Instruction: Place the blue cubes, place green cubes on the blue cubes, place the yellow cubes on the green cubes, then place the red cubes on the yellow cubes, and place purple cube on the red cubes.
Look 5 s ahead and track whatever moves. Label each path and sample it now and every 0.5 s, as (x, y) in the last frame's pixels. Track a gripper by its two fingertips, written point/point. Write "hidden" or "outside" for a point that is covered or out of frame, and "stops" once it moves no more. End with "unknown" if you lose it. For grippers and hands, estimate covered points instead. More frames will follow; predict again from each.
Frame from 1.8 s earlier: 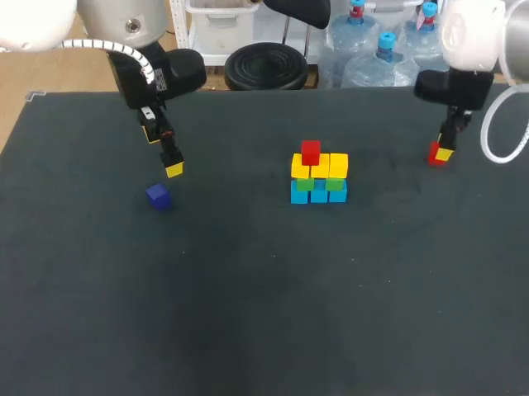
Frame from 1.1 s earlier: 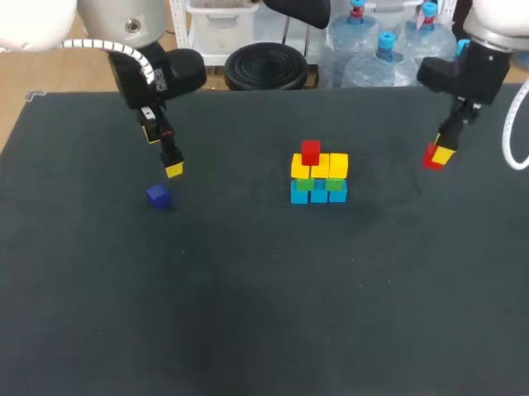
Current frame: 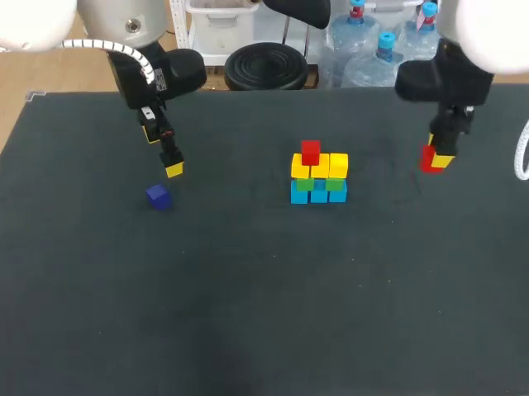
red cube: (431, 159) (405, 151) (385, 143) (366, 138) (352, 138) (343, 143) (336, 148) (333, 151) stops
robot's right gripper: (439, 165)/(436, 153) (418, 155)/(414, 142) (389, 148)/(386, 135) (373, 141)/(369, 128) (358, 144)/(355, 132) (349, 148)/(346, 136) (342, 154)/(339, 143) (340, 157)/(336, 147) stops

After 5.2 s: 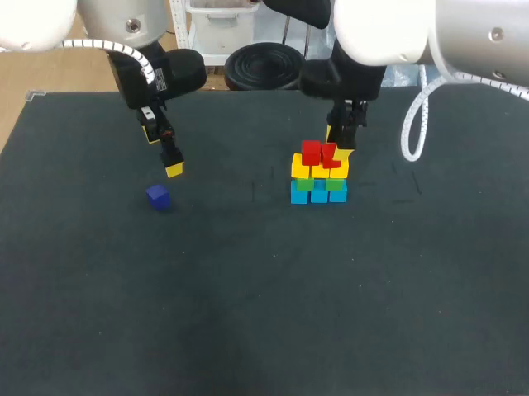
robot's left gripper: (155, 140)/(172, 171) (155, 140)/(172, 171) (155, 140)/(172, 171) (155, 140)/(172, 171) (155, 140)/(172, 171) (155, 140)/(172, 171) (155, 140)/(172, 171) (146, 148)/(170, 176) (128, 157)/(157, 191) (126, 159)/(155, 194) (139, 167)/(162, 199)
robot's right gripper: (339, 158)/(333, 143) (339, 156)/(335, 144) (340, 155)/(336, 144) (339, 154)/(335, 143) (343, 160)/(334, 136) (380, 144)/(373, 113) (420, 139)/(419, 107) (436, 147)/(438, 115) stops

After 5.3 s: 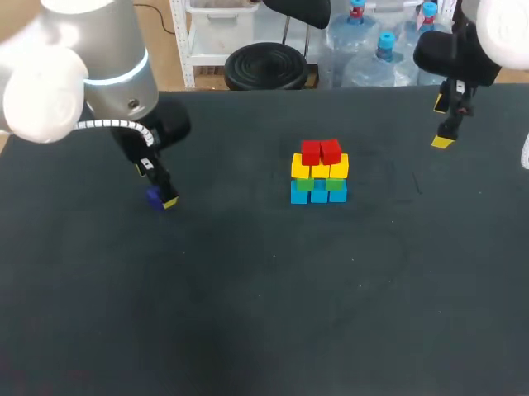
purple cube: (159, 196) (160, 195) (163, 192) (198, 155) (244, 130) (286, 126) (305, 130) (320, 136) (323, 139) stops
robot's left gripper: (146, 173)/(167, 203) (150, 180)/(168, 204) (159, 187)/(166, 197) (191, 150)/(195, 161) (244, 118)/(246, 130) (288, 117)/(290, 128) (313, 122)/(314, 134) (325, 128)/(326, 140) (326, 132)/(326, 144) stops

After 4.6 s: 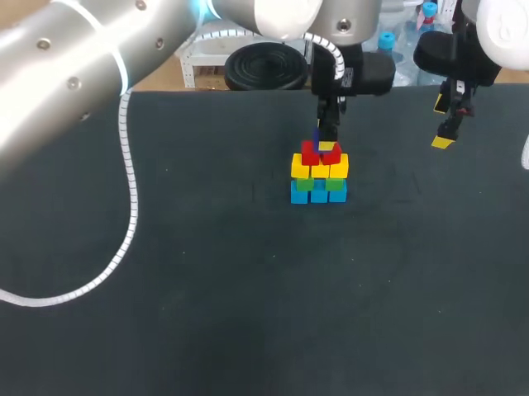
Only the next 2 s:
robot's left gripper: (325, 134)/(326, 146) (324, 134)/(325, 146) (324, 134)/(325, 146) (324, 128)/(326, 152) (315, 96)/(320, 132)

